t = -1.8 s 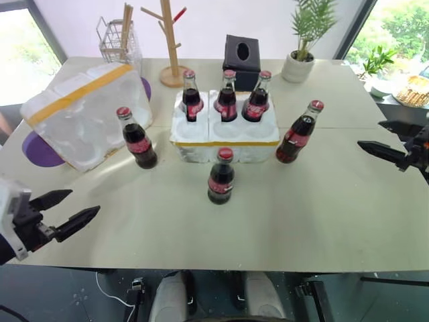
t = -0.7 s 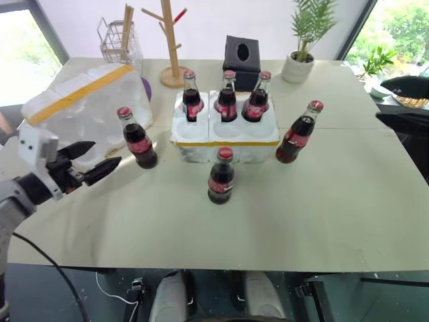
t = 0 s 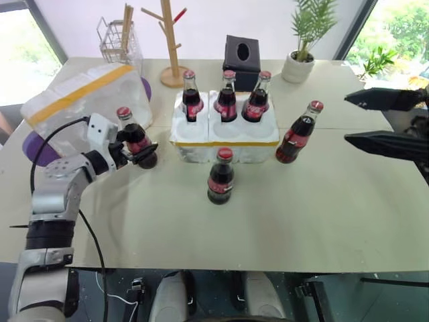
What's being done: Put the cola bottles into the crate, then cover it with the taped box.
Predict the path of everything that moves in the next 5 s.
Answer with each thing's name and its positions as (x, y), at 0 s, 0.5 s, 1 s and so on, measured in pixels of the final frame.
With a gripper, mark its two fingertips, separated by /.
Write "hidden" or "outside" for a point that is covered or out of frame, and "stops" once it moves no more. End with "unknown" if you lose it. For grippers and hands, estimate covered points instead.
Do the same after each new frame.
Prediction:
glass cola bottle: (138, 140) (143, 92) (173, 91) (194, 113) (191, 121) stops
glass cola bottle: (222, 177) (222, 177) (222, 177) (222, 177) (222, 177) (222, 177) (223, 169) (227, 114) (227, 96) (227, 105) (227, 116)
left gripper: (136, 132)/(158, 144) (149, 87)/(169, 103) (179, 89)/(195, 104) (198, 102)/(212, 122) (158, 97)/(168, 125) (164, 149)/(169, 181) (168, 146)/(174, 178) (168, 136)/(176, 166) (168, 130)/(179, 159) (171, 124)/(182, 153) (175, 118)/(187, 147)
right gripper: (344, 99)/(344, 137) (340, 98)/(333, 133) (337, 104)/(326, 135) (325, 117)/(312, 149) (280, 146)/(271, 178) (231, 160)/(222, 189) (225, 163)/(214, 180) (226, 112)/(214, 127) (225, 96)/(213, 110) (225, 105)/(213, 119) (233, 112)/(218, 127)

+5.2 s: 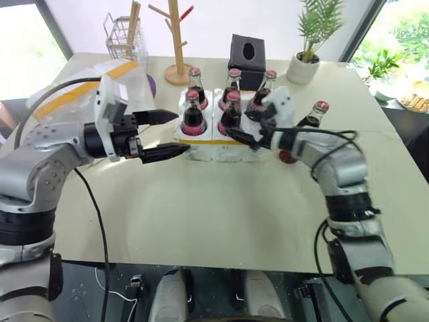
glass cola bottle: (298, 134) (298, 134) (298, 134) (311, 109) (289, 92) (261, 114) (263, 121) stops
white foam box with yellow tape: (90, 114) (90, 114) (90, 114) (90, 114) (90, 114) (90, 114) (90, 114) (90, 114) (90, 114) (90, 112) (102, 86)
left gripper: (179, 115)/(190, 146) (194, 122)/(203, 153) (197, 118)/(206, 149) (195, 116)/(204, 148) (194, 117)/(204, 148) (191, 115)/(202, 146) (148, 116)/(162, 146) (28, 121)/(54, 152) (8, 125)/(37, 155) (40, 129)/(60, 150) (54, 107)/(65, 121)
right gripper: (244, 113)/(226, 130) (303, 147)/(282, 163) (301, 132)/(282, 143) (310, 104)/(290, 113) (282, 90)/(262, 99) (259, 113)/(241, 125) (303, 87)/(283, 111) (298, 86)/(290, 120) (300, 87)/(290, 119) (310, 89)/(298, 121) (315, 99)/(304, 131)

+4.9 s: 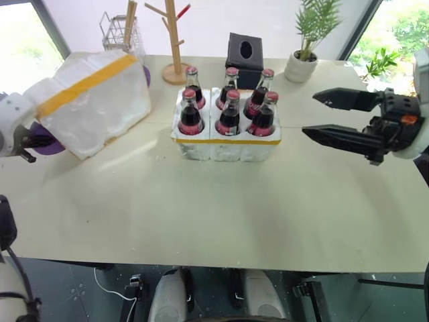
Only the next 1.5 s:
white foam box with yellow tape: (90, 103) (152, 20) (229, 63) (240, 89)
left gripper: (44, 126)/(56, 140) (91, 32)/(100, 43) (158, 59)/(160, 70) (174, 72)/(175, 92)
right gripper: (312, 96)/(302, 129) (327, 110)/(315, 140) (339, 113)/(326, 139) (341, 112)/(327, 137)

